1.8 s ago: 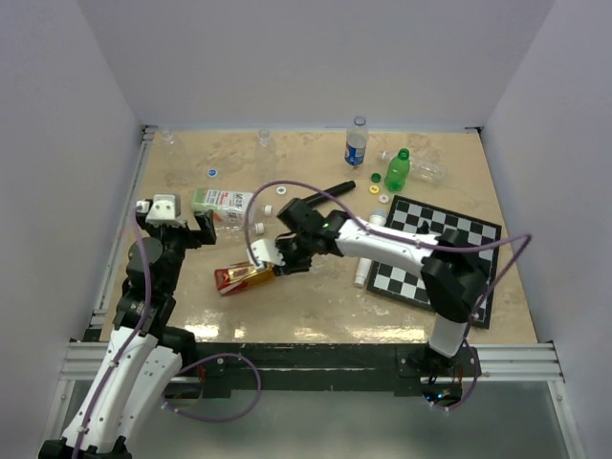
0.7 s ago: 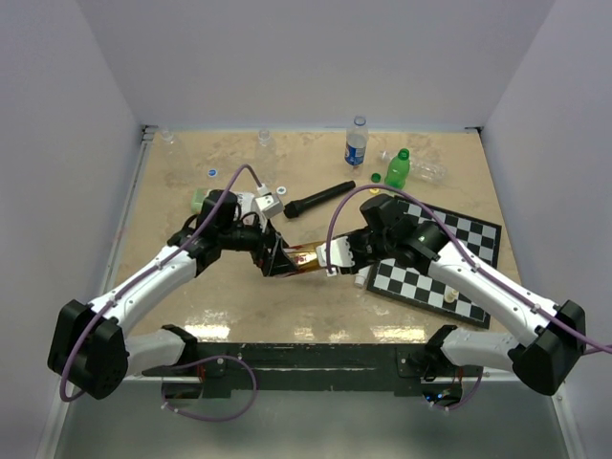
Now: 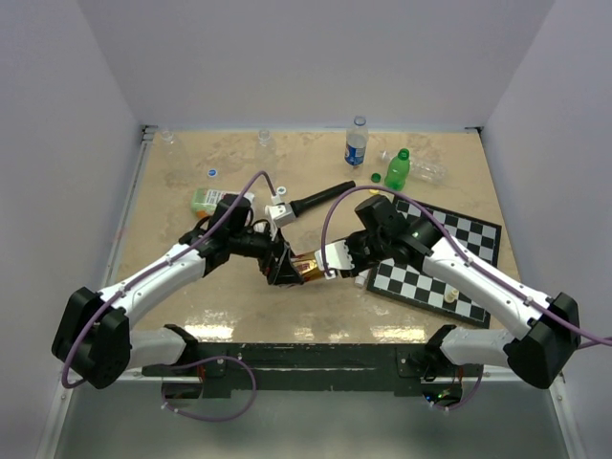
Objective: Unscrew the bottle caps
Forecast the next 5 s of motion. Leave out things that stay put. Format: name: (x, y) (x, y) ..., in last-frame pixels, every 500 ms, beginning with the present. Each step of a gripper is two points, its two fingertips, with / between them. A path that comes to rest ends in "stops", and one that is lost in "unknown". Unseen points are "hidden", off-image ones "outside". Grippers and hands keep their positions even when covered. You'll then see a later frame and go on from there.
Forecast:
bottle with red and gold label: (309, 265) (297, 275) (290, 281) (291, 281) (289, 275) (283, 263) (274, 254) (266, 245) stops
white bottle cap: hidden hidden hidden hidden hidden (314, 237) (306, 228) (295, 215) stops
robot's left gripper: (297, 259)/(304, 281) (300, 266)/(306, 288) (304, 280)/(307, 295) (307, 277)/(309, 292) (301, 270)/(307, 286) (290, 256)/(299, 275) (280, 243)/(292, 264) (267, 230)/(282, 251) (264, 230)/(280, 250) (264, 229)/(280, 250) (267, 234)/(282, 255)
robot's right gripper: (348, 261)/(344, 250) (345, 265)/(341, 254) (331, 266)/(326, 255) (334, 265)/(329, 254) (333, 264)/(323, 230) (352, 250)/(349, 211) (354, 229)/(361, 193) (346, 213)/(355, 176) (336, 223)/(341, 190) (336, 230)/(338, 197) (336, 235)/(336, 204)

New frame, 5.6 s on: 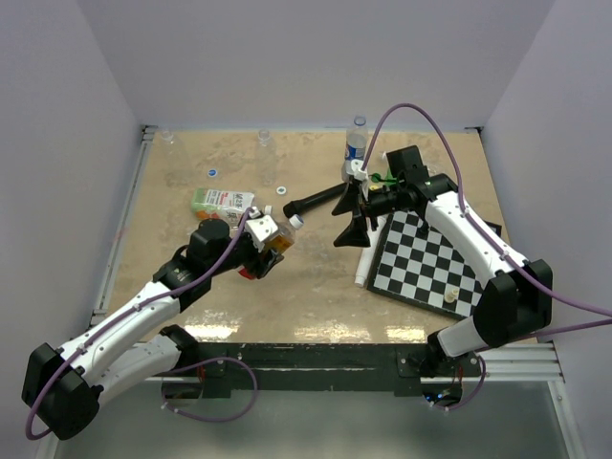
bottle with red and gold label: (269, 249) (269, 249) (269, 249) (270, 249) (271, 251) (273, 253) (274, 254) (275, 256) (278, 262) stops
white bottle cap: (296, 222) (297, 222) (298, 222) (298, 223) (300, 225) (302, 228) (303, 230) (304, 233) (309, 240) stops
robot's left gripper: (269, 235)/(283, 256) (269, 235)/(284, 256) (270, 235)/(284, 257) (270, 235)/(284, 257) (274, 238)/(286, 260) (276, 240)/(288, 262) (277, 241)/(289, 263) (278, 241)/(289, 263) (281, 248)/(291, 272) stops
robot's right gripper: (334, 243)/(332, 214) (334, 243)/(332, 214) (334, 247)/(331, 219) (331, 250)/(325, 223) (315, 249)/(309, 228) (308, 245)/(305, 227) (306, 240)/(304, 229) (306, 236)/(305, 230) (314, 246)/(310, 236) (317, 244)/(313, 234) (327, 250)/(319, 220)

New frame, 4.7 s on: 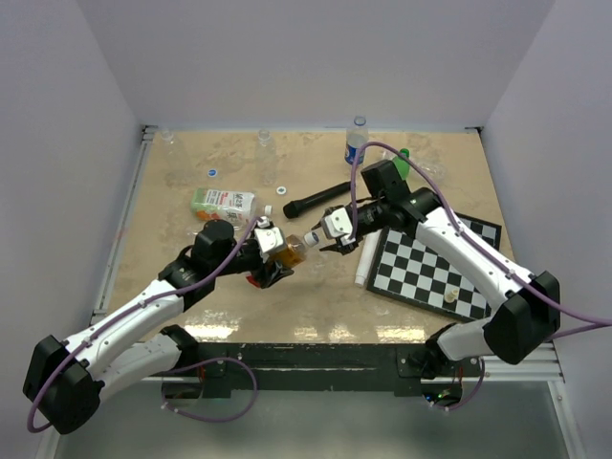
robot's right gripper: (320, 248)/(313, 230) (331, 249)/(325, 218) (339, 247)/(337, 218) (331, 238)/(335, 215) (329, 240)/(332, 217) (314, 249)/(314, 230) (308, 242)/(309, 226) (307, 237)/(308, 231) (314, 246)/(310, 237) (318, 247)/(311, 233) (335, 239)/(333, 214)

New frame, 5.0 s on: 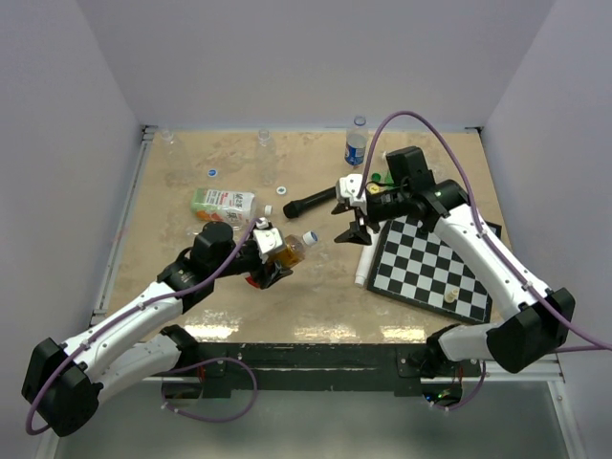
robot's right gripper: (335, 239)/(333, 214) (330, 238)/(331, 217) (325, 235)/(328, 216) (324, 239)/(327, 221) (309, 250)/(311, 235) (308, 241)/(309, 235) (313, 245)/(309, 237) (320, 248)/(311, 223) (336, 245)/(332, 217) (326, 238)/(329, 215) (319, 237)/(324, 218)

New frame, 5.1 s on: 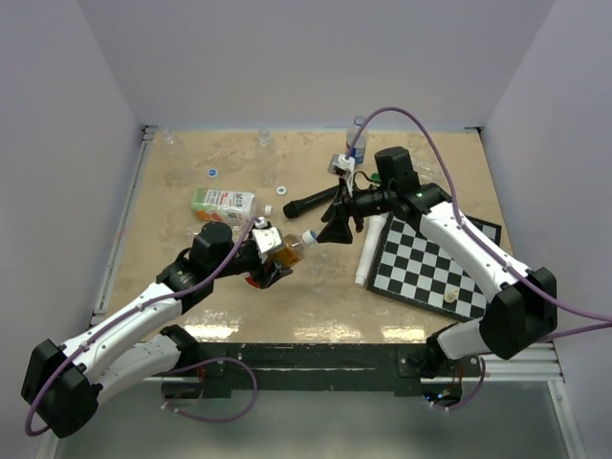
robot's right gripper: (317, 239)/(321, 220) (310, 238)/(312, 226) (309, 239)/(310, 233) (313, 240)/(311, 232) (317, 238)/(311, 227) (336, 235)/(329, 203) (339, 245)/(335, 215) (327, 236)/(330, 212) (305, 244)/(311, 227) (307, 236)/(308, 233) (312, 242)/(309, 234)

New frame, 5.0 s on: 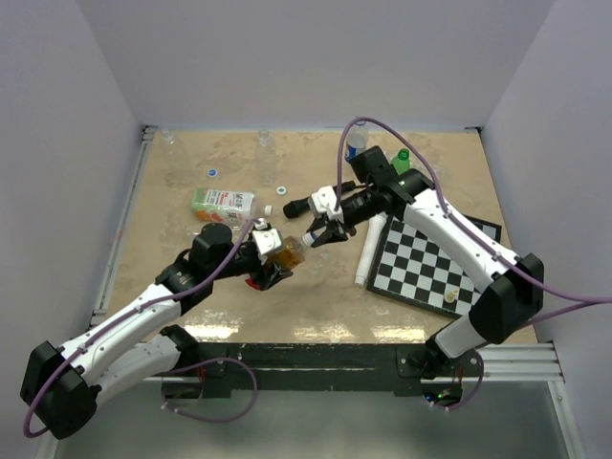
robot's right gripper: (312, 242)/(309, 234) (314, 236)/(309, 227) (321, 243)/(309, 210) (335, 240)/(335, 202) (318, 221)/(326, 199) (312, 215)/(324, 201) (302, 233)/(313, 220) (307, 236)/(313, 227) (310, 235)/(311, 232) (314, 243)/(310, 236) (326, 240)/(321, 232)

